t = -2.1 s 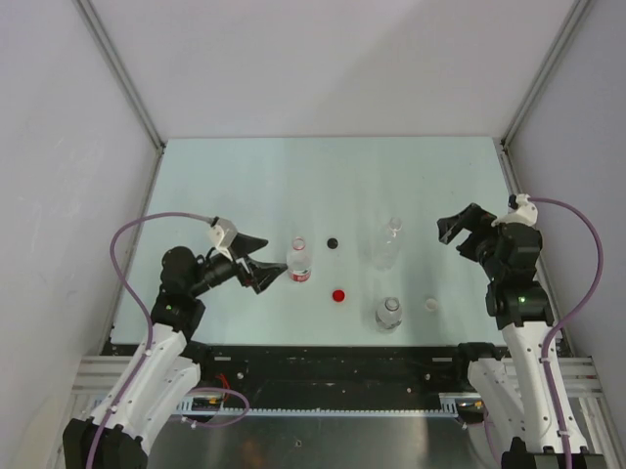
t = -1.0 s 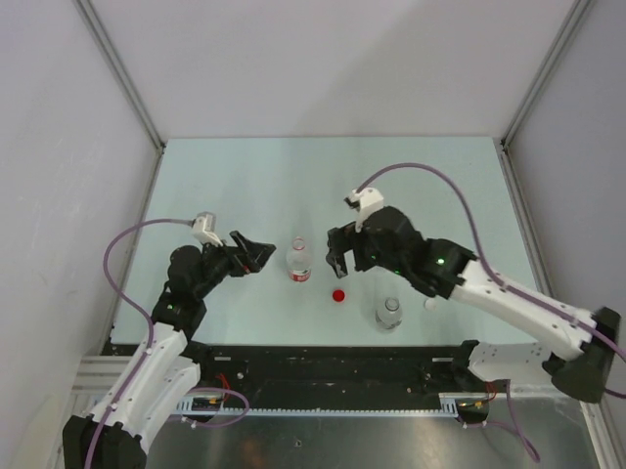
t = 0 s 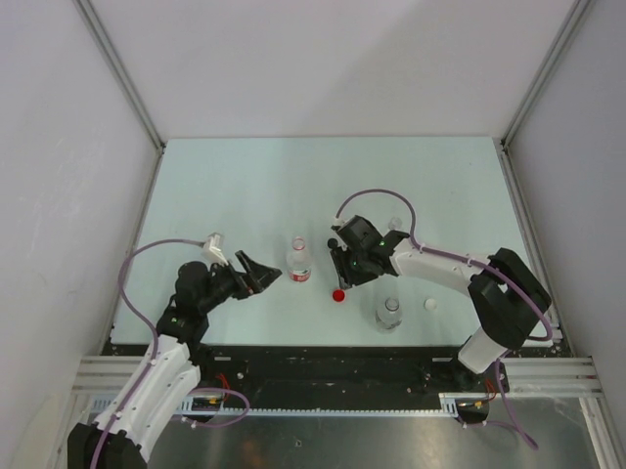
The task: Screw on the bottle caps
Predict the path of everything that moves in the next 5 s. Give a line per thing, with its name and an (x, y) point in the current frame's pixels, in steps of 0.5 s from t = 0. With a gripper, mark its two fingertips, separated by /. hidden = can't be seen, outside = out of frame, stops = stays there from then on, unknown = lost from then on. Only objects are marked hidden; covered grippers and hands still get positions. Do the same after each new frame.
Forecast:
red bottle cap: (338, 295) (338, 295) (338, 295) (337, 294) (336, 293) (347, 251) (345, 247) (339, 252) (334, 254) (331, 258) (326, 254)
robot's left gripper: (261, 277)/(279, 271) (293, 316)/(313, 315) (298, 309)/(322, 305) (287, 304)/(312, 300) (271, 299)/(297, 296) (267, 248)/(293, 248) (325, 233)/(330, 251) (338, 249)/(334, 267) (336, 254)/(331, 269) (335, 256)/(331, 268) (332, 259)/(330, 266)
robot's right gripper: (342, 286)/(355, 281) (343, 287)/(357, 282) (337, 294)/(349, 288) (337, 291)/(343, 289) (341, 291)/(341, 290) (343, 253)/(343, 253) (355, 236)/(355, 236) (336, 243)/(336, 243) (334, 246)/(334, 246) (330, 249)/(330, 249) (328, 252)/(328, 251)

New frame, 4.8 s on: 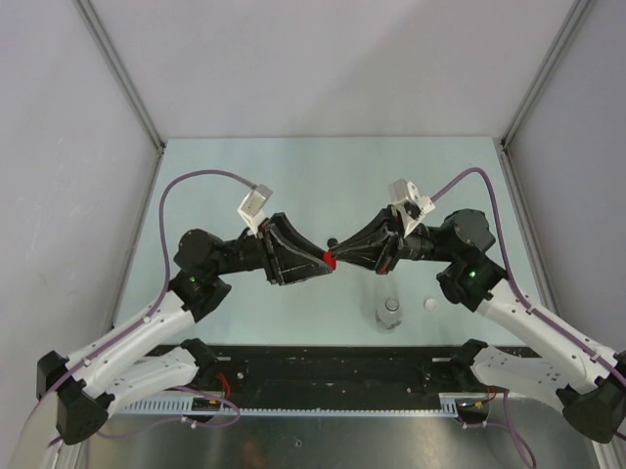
red bottle cap: (330, 260) (317, 241) (282, 222) (252, 213) (245, 212) (241, 212) (238, 212) (235, 213) (233, 213) (234, 213) (240, 214)
robot's left gripper: (334, 259)/(332, 266) (324, 249)/(322, 256) (286, 211)/(293, 212) (248, 216)/(257, 214) (244, 215)/(254, 213) (240, 215)/(249, 213) stops
robot's right gripper: (329, 251)/(329, 251) (330, 254)/(330, 235) (310, 247)/(328, 216) (297, 273)/(312, 245) (296, 267)/(310, 240) (292, 271)/(305, 244) (287, 268)/(300, 241) (283, 265)/(295, 238) (282, 267)/(294, 241) (284, 269)/(296, 246) (286, 264)/(292, 250)

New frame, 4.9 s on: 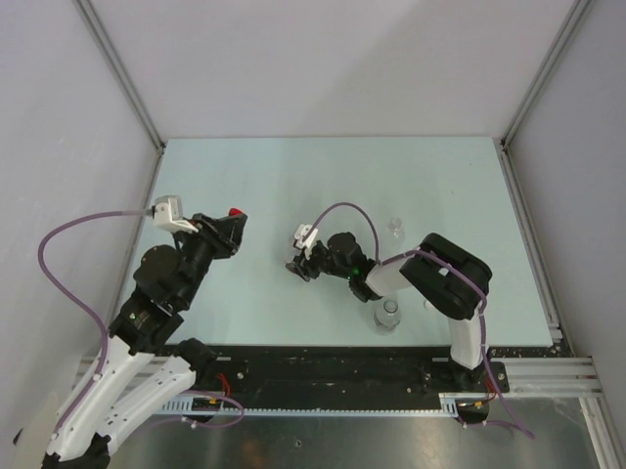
red bottle cap: (236, 213) (258, 216) (281, 219) (296, 222) (296, 225) (297, 231) (301, 241) (301, 246) (300, 247) (297, 246) (292, 243)
clear bottle with red label: (301, 257) (305, 259) (309, 261) (314, 260) (320, 251) (324, 248) (326, 258) stops
robot's left gripper: (235, 215)/(244, 213) (249, 211)/(258, 210) (287, 216)/(296, 217) (295, 225)/(305, 228) (297, 233)/(307, 236) (289, 227)/(299, 231) (301, 243)/(310, 247) (299, 249)/(308, 253) (297, 252)/(306, 256) (295, 249)/(304, 253) (290, 247)/(299, 250)
robot's right gripper: (287, 264)/(293, 251) (284, 267)/(288, 252) (297, 279)/(300, 263) (305, 281)/(308, 265) (310, 264)/(314, 247) (322, 270)/(324, 254) (323, 279)/(322, 262) (326, 284)/(324, 267) (328, 286)/(325, 269) (324, 282)/(321, 265) (318, 277)/(316, 260)

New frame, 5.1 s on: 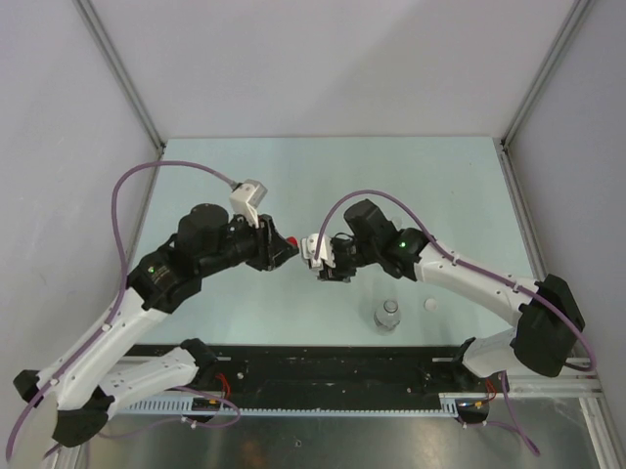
red bottle cap: (291, 242) (293, 242) (294, 242) (297, 244) (294, 248) (274, 224) (270, 177) (288, 198) (295, 233) (304, 225) (310, 218)
clear bottle with red label: (325, 259) (324, 258) (324, 257) (328, 260) (331, 263) (336, 266) (345, 261) (339, 249) (331, 246) (339, 238) (342, 233)
robot's left gripper: (289, 245)/(297, 248) (292, 244)/(300, 248) (293, 244)/(301, 247) (295, 246)/(304, 249) (294, 248)/(303, 251) (277, 247)/(286, 249) (275, 165)/(284, 169) (278, 224)/(282, 239) (300, 225)/(300, 239) (304, 217)/(305, 231) (310, 213)/(312, 226)
robot's right gripper: (319, 276)/(316, 259) (315, 274)/(312, 256) (316, 273)/(314, 255) (324, 275)/(322, 257) (330, 279)/(328, 262) (329, 283)/(327, 265) (336, 269)/(335, 249) (329, 252)/(330, 233) (325, 249)/(326, 230) (343, 235)/(346, 217) (346, 233)/(350, 215)

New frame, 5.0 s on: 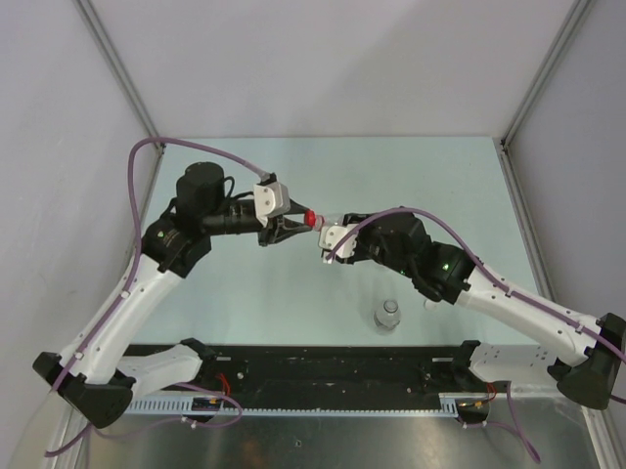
red bottle cap: (310, 218) (311, 214) (314, 213) (318, 215) (320, 227) (322, 238) (316, 210) (309, 148) (302, 124) (288, 190) (285, 240)
clear bottle with red label: (342, 233) (343, 233) (346, 233) (353, 234) (356, 242) (359, 249) (361, 230) (365, 209) (346, 217) (341, 240) (338, 254)
robot's left gripper: (310, 213)/(312, 225) (312, 208)/(315, 220) (313, 208)/(316, 221) (318, 211)/(321, 224) (321, 220)/(322, 233) (326, 235)/(325, 248) (323, 207)/(325, 220) (306, 168)/(315, 176) (306, 128)/(315, 141) (284, 204)/(289, 217) (287, 236)/(288, 250)
robot's right gripper: (346, 233)/(350, 215) (349, 233)/(352, 215) (353, 229)/(357, 211) (357, 232)/(360, 214) (351, 242)/(352, 224) (356, 259)/(355, 241) (355, 240)/(358, 221) (358, 210)/(370, 193) (320, 226)/(332, 210) (322, 254)/(331, 238) (322, 257)/(328, 239)

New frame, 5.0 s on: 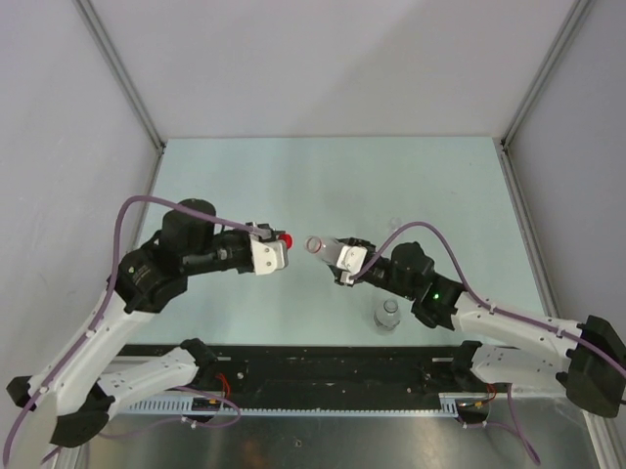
clear bottle with red label: (338, 254) (329, 256) (321, 258) (321, 259) (321, 262) (319, 266) (318, 270) hidden hidden hidden hidden
robot's left gripper: (286, 235)/(288, 248) (290, 243)/(290, 256) (290, 244)/(291, 257) (291, 243)/(292, 256) (292, 245)/(292, 257) (290, 249)/(290, 262) (291, 254)/(291, 267) (291, 257)/(291, 270) (294, 261)/(293, 274) (296, 262)/(296, 277) (297, 259)/(296, 278)
robot's right gripper: (323, 257)/(329, 239) (314, 263)/(319, 247) (308, 262)/(313, 245) (307, 263)/(312, 247) (308, 265)/(313, 249) (309, 269)/(313, 252) (307, 273)/(311, 256) (309, 277)/(312, 260) stops

